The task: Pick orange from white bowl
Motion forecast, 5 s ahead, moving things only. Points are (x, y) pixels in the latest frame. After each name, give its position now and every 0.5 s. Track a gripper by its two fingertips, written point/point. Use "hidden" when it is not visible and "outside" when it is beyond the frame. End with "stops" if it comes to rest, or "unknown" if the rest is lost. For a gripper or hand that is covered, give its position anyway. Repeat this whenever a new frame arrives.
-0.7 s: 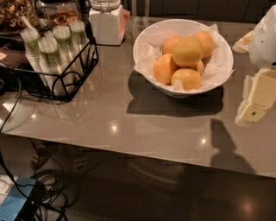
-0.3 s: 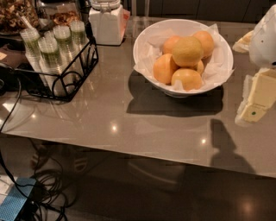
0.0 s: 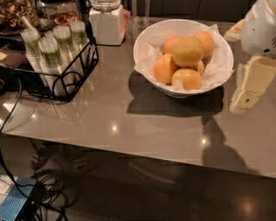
robot gripper: (235, 110)/(226, 37) (222, 89)/(206, 23) (217, 80)/(199, 18) (216, 77)/(198, 18) (209, 74)/(192, 20) (206, 77)/(189, 28) (199, 78)/(185, 34) (193, 78)/(182, 37) (193, 78)/(182, 37) (191, 73)/(183, 38) (190, 68)/(185, 39)

